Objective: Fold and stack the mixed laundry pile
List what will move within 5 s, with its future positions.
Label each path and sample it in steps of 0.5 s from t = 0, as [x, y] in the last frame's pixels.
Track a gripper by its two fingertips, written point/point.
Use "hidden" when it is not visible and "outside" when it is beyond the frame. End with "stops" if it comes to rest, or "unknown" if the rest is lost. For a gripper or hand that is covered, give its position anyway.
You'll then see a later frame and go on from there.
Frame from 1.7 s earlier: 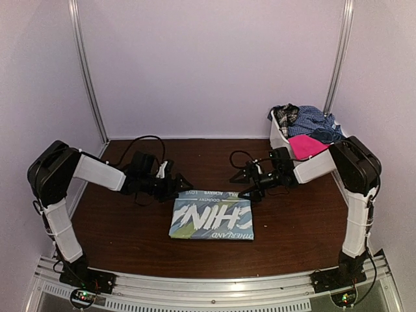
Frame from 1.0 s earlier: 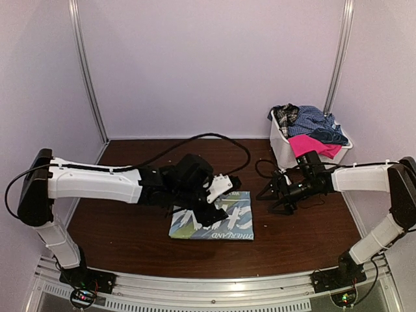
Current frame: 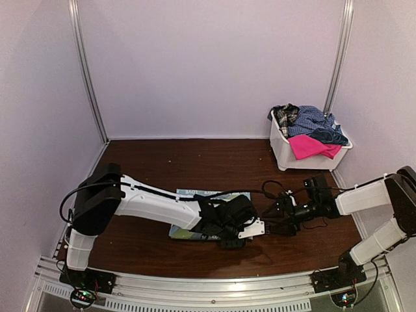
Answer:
light blue printed T-shirt: [212, 216] [211, 215] [211, 214] [210, 214] [214, 212] [229, 195] [265, 147] [225, 197] [213, 209] [208, 214] [213, 222]
robot's left gripper: [242, 235]/[242, 237] [243, 226]/[243, 226] [242, 226]/[242, 227] [240, 226]/[240, 227] [236, 220]/[239, 232] [184, 182]/[199, 197] [151, 175]/[171, 185] [121, 172]/[143, 176] [117, 192]/[137, 190] [161, 220]/[170, 222] [171, 216]/[176, 216]
robot's right gripper: [262, 215]/[270, 230] [253, 212]/[260, 228] [240, 213]/[245, 227] [233, 207]/[236, 217] [232, 209]/[232, 210] [240, 186]/[241, 186] [263, 129]/[264, 129] [209, 211]/[209, 211] [168, 220]/[182, 207] [215, 184]/[225, 184] [231, 230]/[241, 228]

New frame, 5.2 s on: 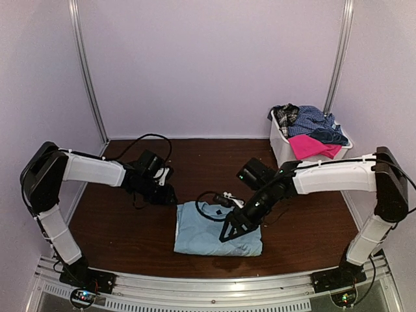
light blue printed T-shirt: [218, 229] [218, 229] [218, 229] [218, 229] [219, 229] [219, 229] [219, 228] [218, 226] [217, 225] [215, 224] [214, 221]
robot's left gripper: [169, 202]/[177, 202] [173, 194]/[181, 195] [184, 202]/[192, 203] [188, 204]/[190, 204] [183, 197]/[184, 197] [183, 203]/[188, 204] [185, 208]/[190, 208] [186, 197]/[186, 197] [179, 205]/[179, 205] [179, 199]/[181, 199] [176, 188]/[187, 190]
robot's right gripper: [221, 240]/[230, 238] [253, 208]/[263, 207] [255, 214]/[266, 213] [253, 210]/[258, 210] [252, 203]/[252, 203] [253, 207]/[254, 207] [253, 208]/[254, 208] [253, 206]/[254, 206] [248, 203]/[248, 203] [247, 202]/[250, 202] [244, 183]/[255, 186]

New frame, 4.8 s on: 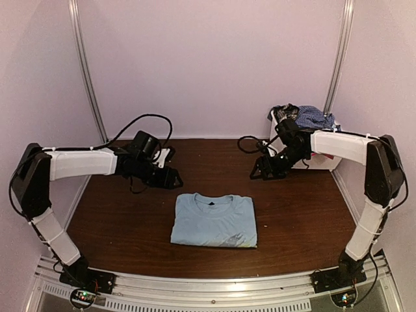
light blue printed T-shirt: [214, 221] [214, 221] [214, 221] [214, 221] [214, 221] [198, 222] [140, 220] [127, 220] [126, 220] [110, 220] [104, 215]
robot's left gripper: [170, 184]/[183, 185] [197, 228]/[207, 229] [183, 230]/[193, 228] [165, 194]/[185, 196] [182, 209]/[204, 215] [202, 225]/[224, 232] [125, 224]/[149, 226] [147, 202]/[172, 206] [168, 231]/[193, 233] [142, 236]/[167, 232] [134, 226]/[159, 222]
robot's right gripper: [250, 178]/[262, 179] [230, 232]/[239, 237] [232, 236]/[239, 243] [223, 189]/[236, 190] [232, 215]/[249, 211] [263, 206]/[280, 205] [268, 202]/[284, 202] [268, 202]/[284, 202] [266, 199]/[282, 199] stops

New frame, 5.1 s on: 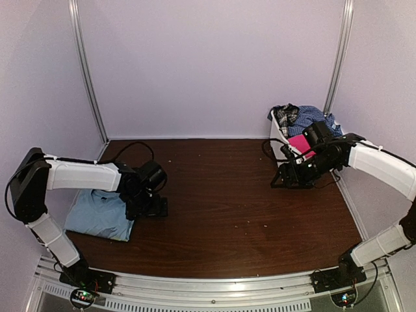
blue checked shirt: [311, 122] [311, 122] [311, 122] [311, 120] [314, 111] [317, 82] [272, 108] [223, 201] [226, 224] [228, 217] [232, 206]
black and white plaid garment: [285, 118] [285, 118] [285, 118] [285, 116] [285, 115] [291, 122] [298, 121] [297, 118] stops
robot's left gripper: [140, 217]/[165, 215] [164, 163]/[189, 163] [158, 166]/[183, 168] [152, 166]/[175, 168] [156, 169]/[179, 170] [158, 168]/[181, 167] [159, 167]/[181, 164] [134, 180]/[158, 176] [150, 204]/[173, 205] [162, 235]/[177, 237] [159, 201]/[159, 201]
robot's right gripper: [271, 185]/[287, 187] [301, 107]/[316, 114] [311, 112]/[327, 118] [307, 125]/[311, 127] [317, 84]/[318, 84] [335, 38]/[335, 38] [251, 23]/[251, 24] [270, 130]/[285, 138] [249, 196]/[263, 195] [251, 236]/[269, 232] [264, 199]/[283, 196]

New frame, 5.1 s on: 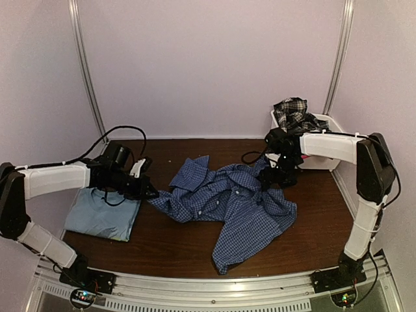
blue checked shirt: [233, 205] [228, 202] [226, 194] [226, 192] [228, 193] [231, 194] [233, 195] [234, 195] [232, 185] [230, 167] [237, 189]
robot's left gripper: [158, 196]/[158, 196] [156, 200]/[156, 200] [155, 184]/[156, 184] [156, 170]/[156, 170] [149, 127]/[150, 127] [141, 171]/[155, 167] [178, 193]/[189, 192] [186, 193]/[194, 192] [186, 170]/[186, 170] [163, 124]/[163, 124] [151, 148]/[159, 145]
robot's right gripper: [262, 190]/[280, 188] [202, 219]/[220, 212] [251, 235]/[261, 230] [275, 208]/[275, 208] [298, 169]/[298, 169] [288, 188]/[302, 188] [287, 212]/[302, 212] [287, 207]/[300, 205] [302, 186]/[302, 186] [328, 133]/[328, 133] [313, 133]/[313, 133]

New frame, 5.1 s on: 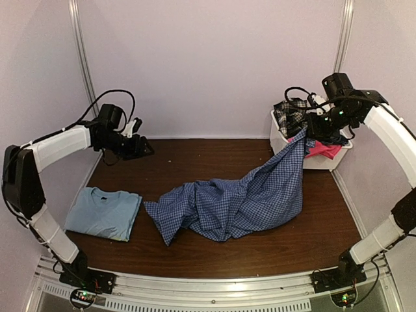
blue checked shirt: [240, 200] [241, 201] [243, 201] [245, 199] [246, 185] [233, 152] [230, 167] [227, 188] [226, 207] stops
robot's left gripper: [144, 156]/[155, 153] [173, 219]/[180, 226] [191, 234]/[204, 238] [204, 227]/[205, 227] [191, 144]/[192, 144] [139, 71]/[139, 71] [65, 4]/[65, 4] [90, 30]/[91, 30] [132, 107]/[149, 102] [151, 147]/[169, 146] [157, 199]/[168, 201]
robot's right gripper: [307, 134]/[307, 135] [303, 139]/[303, 139] [302, 145]/[302, 145] [306, 145]/[306, 145] [315, 122]/[316, 122] [319, 69]/[319, 69] [358, 41]/[358, 41] [284, 97]/[285, 97] [264, 120]/[283, 124] [266, 163]/[281, 165] [265, 205]/[281, 206]

